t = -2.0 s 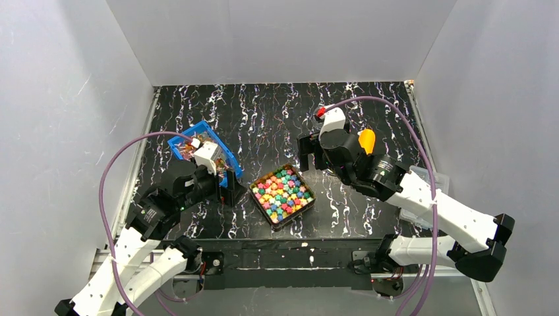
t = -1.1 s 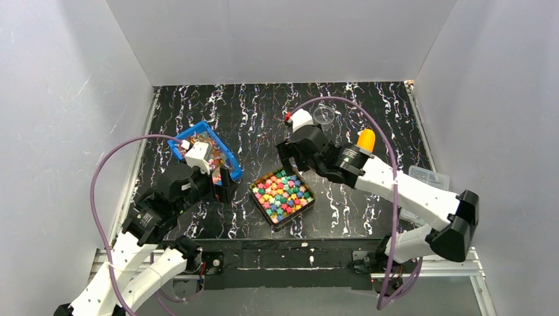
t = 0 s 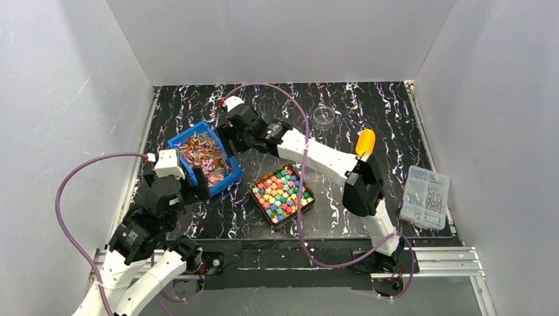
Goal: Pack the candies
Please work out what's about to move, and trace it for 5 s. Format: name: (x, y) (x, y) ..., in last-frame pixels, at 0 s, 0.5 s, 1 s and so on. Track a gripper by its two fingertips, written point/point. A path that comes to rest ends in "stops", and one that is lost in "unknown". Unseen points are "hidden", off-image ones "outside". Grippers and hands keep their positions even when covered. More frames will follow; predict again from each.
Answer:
blue bin of wrapped candies: (205, 158) (205, 158) (205, 158) (218, 149) (235, 138) (252, 127) stops
robot's right gripper: (225, 149)/(244, 138) (221, 154)/(236, 145) (226, 155)/(230, 152) (228, 153)/(231, 151) (246, 141)/(250, 140) (268, 128)/(271, 127) (274, 128)/(280, 127) (280, 117)/(295, 114) (301, 124)/(318, 120) (308, 110)/(324, 107) (310, 115)/(322, 113)

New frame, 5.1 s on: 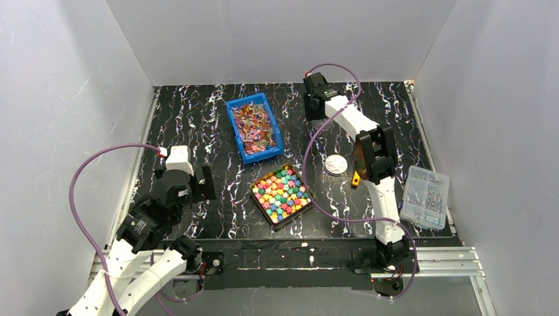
clear round jar: (323, 117) (324, 120) (325, 124) (329, 133) (334, 154) (341, 183) (342, 202) (342, 210) stops
robot's left gripper: (186, 179)/(214, 179) (186, 179)/(215, 179) (186, 179)/(215, 180) (187, 179)/(215, 180) (187, 179)/(216, 180) (190, 179)/(218, 181) (191, 180)/(219, 182) (197, 182)/(224, 185) stops
robot's right gripper: (311, 118)/(319, 117) (312, 116)/(316, 116) (314, 120)/(315, 120) (320, 124)/(321, 124) (324, 154)/(325, 154) (332, 184)/(333, 184) (329, 199)/(331, 199) (330, 208)/(331, 208) (329, 210)/(334, 210) (322, 194)/(332, 194) (308, 186)/(320, 184)

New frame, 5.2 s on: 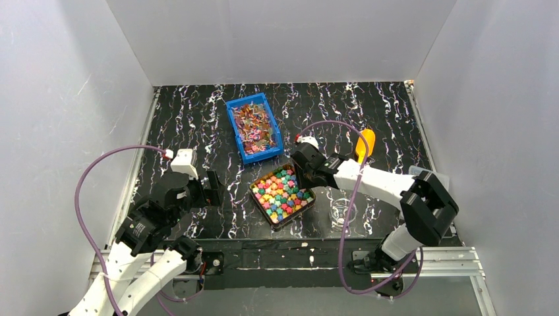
square tin of colourful candies: (282, 196) (283, 191) (290, 186) (306, 180) (309, 170) (308, 155) (309, 146) stops
robot's right gripper: (300, 183)/(310, 181) (303, 182)/(306, 181) (317, 180)/(317, 180) (333, 178)/(333, 178) (334, 169)/(334, 169) (333, 152)/(333, 152) (332, 142)/(332, 142) (328, 133)/(340, 134) (340, 144)/(357, 145) (346, 175)/(361, 178) (342, 199)/(356, 201)

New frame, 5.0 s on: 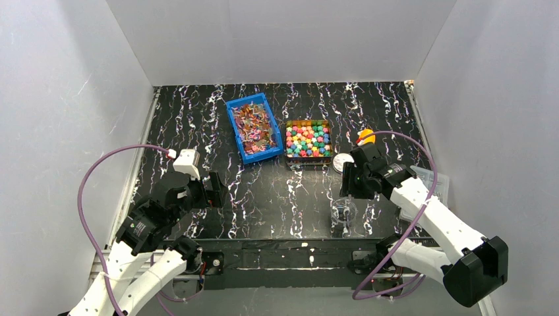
clear round jar: (342, 212) (342, 212) (342, 212) (326, 211) (303, 202) (283, 205) (278, 207) (277, 205) stops
robot's right gripper: (341, 193)/(355, 195) (349, 205)/(364, 207) (351, 211)/(358, 212) (342, 208)/(343, 208) (311, 194)/(311, 193) (294, 195)/(294, 195) (286, 197)/(293, 194) (294, 180)/(310, 176) (327, 161)/(347, 161) (346, 159)/(367, 163) (354, 157)/(371, 162)

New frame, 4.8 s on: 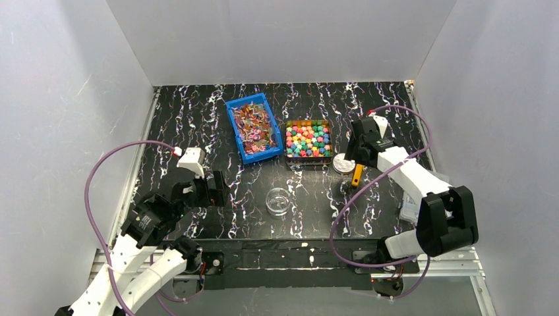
orange scoop: (362, 155) (362, 155) (362, 155) (365, 153) (350, 145) (315, 151) (293, 174) (280, 198) (273, 212) stops
robot's left gripper: (204, 185)/(230, 188) (205, 185)/(231, 189) (205, 185)/(231, 189) (205, 185)/(231, 189) (206, 185)/(231, 189) (217, 186)/(241, 192) (236, 189)/(254, 198) (240, 198)/(257, 203) (238, 203)/(254, 206) (239, 205)/(249, 207) (244, 208)/(244, 208)
robot's right gripper: (352, 157)/(371, 162) (355, 158)/(370, 163) (357, 159)/(369, 163) (361, 159)/(366, 161) (364, 153)/(370, 155) (340, 149)/(346, 150) (306, 164)/(313, 161) (292, 191)/(297, 184) (285, 212)/(287, 204) (278, 219)/(280, 210) (277, 219)/(279, 211)

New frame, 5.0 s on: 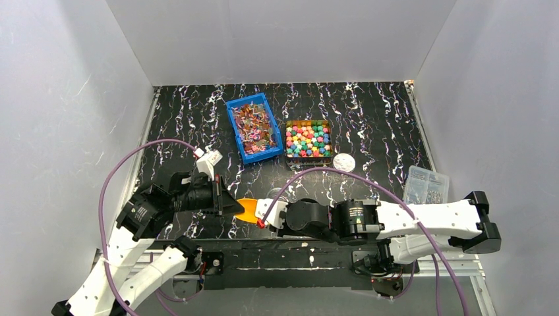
orange scoop: (271, 216) (274, 221) (275, 221) (275, 221) (275, 221) (279, 216) (284, 201) (293, 177) (296, 172) (296, 169) (293, 173)
robot's left gripper: (245, 209)/(245, 209) (248, 214)/(249, 214) (249, 215)/(249, 215) (249, 216)/(249, 216) (249, 217)/(249, 217) (244, 204)/(255, 206) (231, 180)/(254, 182) (225, 150)/(245, 147) (229, 135)/(240, 130) (234, 132)/(242, 127) (237, 128)/(239, 128)
robot's right gripper: (278, 219)/(280, 211) (281, 228)/(283, 209) (284, 228)/(286, 213) (280, 227)/(282, 215) (280, 226)/(282, 217) (284, 219)/(286, 210) (287, 201)/(291, 193) (297, 179)/(302, 172) (299, 175)/(304, 169) (296, 174)/(301, 168) (292, 177)/(297, 171)

